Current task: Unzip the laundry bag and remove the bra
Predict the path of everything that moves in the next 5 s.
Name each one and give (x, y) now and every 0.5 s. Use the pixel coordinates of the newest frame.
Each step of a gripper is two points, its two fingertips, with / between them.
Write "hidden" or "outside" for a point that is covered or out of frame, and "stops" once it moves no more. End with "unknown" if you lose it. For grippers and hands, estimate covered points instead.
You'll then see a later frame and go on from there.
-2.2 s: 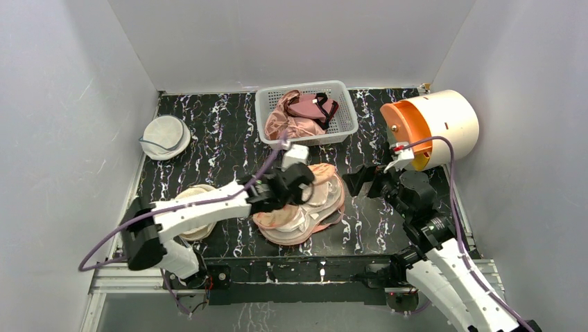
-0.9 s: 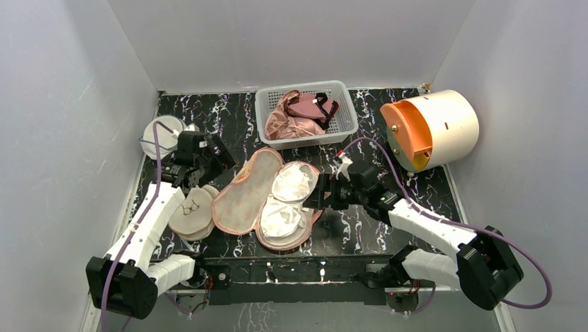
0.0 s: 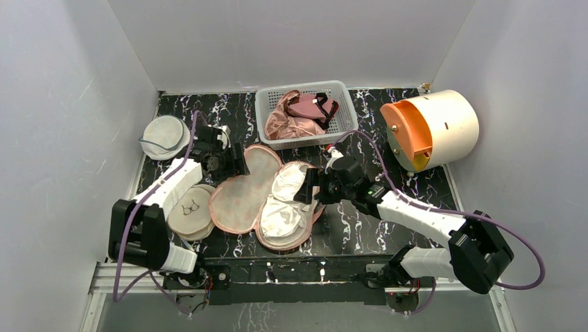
white satin bra: (287, 202) (287, 202) (287, 202) (287, 202) (287, 201) (289, 195) (295, 178) (302, 150) (307, 109) (299, 122) (303, 123)
robot's left gripper: (233, 177)/(248, 173) (218, 175)/(242, 170) (197, 129)/(224, 124) (188, 138)/(216, 133) (192, 138)/(220, 133) (192, 138)/(220, 134) (193, 139)/(220, 134) stops
robot's right gripper: (295, 198)/(313, 197) (294, 197)/(313, 194) (261, 196)/(279, 190) (267, 196)/(282, 190) (271, 190)/(280, 187) (279, 188)/(279, 188) (294, 163)/(294, 163) (306, 104)/(306, 104) (314, 71)/(314, 71) (315, 104)/(315, 104) (324, 119)/(324, 119)

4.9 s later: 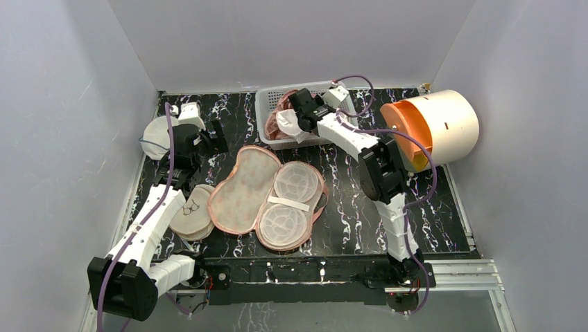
white satin bra: (300, 124) (310, 122) stops
robot's left gripper: (196, 140)/(223, 135) (197, 141)/(224, 136) (198, 141)/(225, 137) (199, 141)/(225, 137) (199, 141)/(225, 137) (204, 144)/(230, 140) (227, 149)/(253, 153) (229, 167)/(254, 172) (229, 173)/(252, 179) (237, 178)/(241, 179) (250, 171)/(250, 171)
robot's right gripper: (322, 114)/(322, 114) (322, 118)/(325, 120) (309, 107)/(328, 112) (285, 132)/(299, 131) (278, 130)/(299, 130) (302, 127)/(325, 122) (321, 181)/(341, 174) (328, 185)/(349, 177) (330, 188)/(351, 181) (332, 185)/(354, 177) (334, 184)/(355, 176)

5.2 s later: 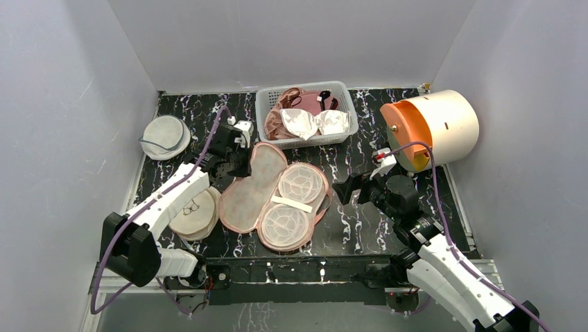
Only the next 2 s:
peach patterned laundry bag: (274, 199) (288, 203) stops
robot's left gripper: (252, 171)/(252, 171) (286, 183)/(286, 183) (308, 199)/(308, 199) (288, 175)/(311, 178) (207, 95)/(239, 97)
robot's right gripper: (334, 184)/(355, 176) (334, 183)/(356, 176) (335, 182)/(357, 175) (338, 176)/(362, 170) (377, 114)/(409, 110)

